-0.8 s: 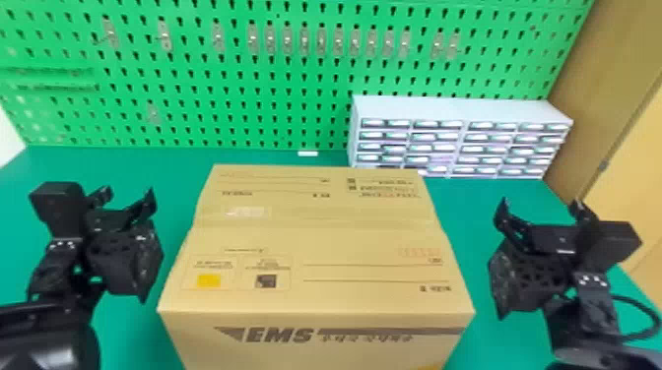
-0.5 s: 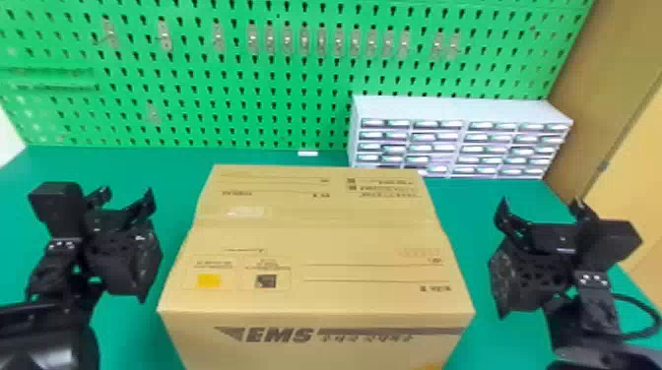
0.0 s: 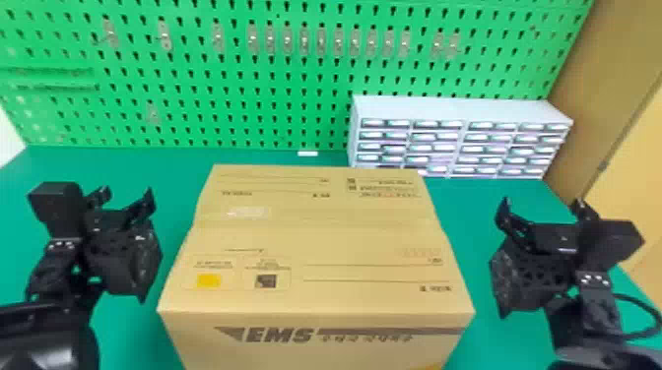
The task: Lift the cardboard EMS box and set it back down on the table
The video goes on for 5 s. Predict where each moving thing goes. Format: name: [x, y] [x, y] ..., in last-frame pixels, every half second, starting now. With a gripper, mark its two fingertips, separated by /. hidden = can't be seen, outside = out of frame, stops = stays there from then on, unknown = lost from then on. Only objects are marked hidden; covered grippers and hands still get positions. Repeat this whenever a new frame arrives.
cardboard EMS box: [317, 275] [317, 275] [317, 270] [317, 264] [317, 257] [317, 251] [317, 250] [317, 250] [326, 248] [331, 246] [330, 233]
left gripper: [108, 187]/[151, 188] [108, 187]/[151, 188] [108, 187]/[151, 188] [108, 187]/[151, 188] [108, 187]/[151, 188] [108, 187]/[151, 188] [108, 187]/[152, 188] [129, 182]/[171, 184] [161, 179]/[201, 181] [171, 178]/[212, 180] [168, 163]/[209, 166]
right gripper: [505, 197]/[577, 199] [501, 198]/[572, 201] [502, 198]/[574, 201] [504, 198]/[576, 201] [503, 198]/[575, 201] [504, 198]/[575, 200] [507, 198]/[580, 200] [499, 192]/[571, 192] [478, 183]/[546, 182] [465, 180]/[532, 178] [466, 167]/[534, 166]

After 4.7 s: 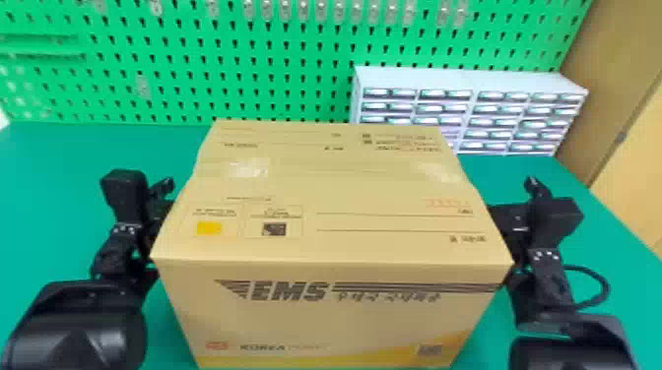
cardboard EMS box: [330, 246] [330, 224] [329, 201] [328, 188] [326, 189] [325, 197] [325, 229] [325, 242] [328, 244] [333, 245] [336, 246]
left gripper: [171, 178]/[211, 180] [167, 153]/[208, 156] [163, 128]/[205, 132] [160, 114]/[202, 118] [158, 116]/[200, 119] [158, 124]/[200, 127] [166, 160]/[207, 163] [167, 179]/[208, 181] [150, 181]/[192, 183] [125, 180]/[166, 182] [110, 180]/[151, 181]
right gripper: [463, 180]/[531, 178] [467, 159]/[536, 157] [471, 138]/[541, 137] [473, 124]/[543, 124] [471, 122]/[541, 122] [468, 128]/[537, 126] [458, 160]/[525, 159] [457, 178]/[523, 177] [480, 184]/[549, 185] [515, 190]/[589, 194] [534, 193]/[611, 199]

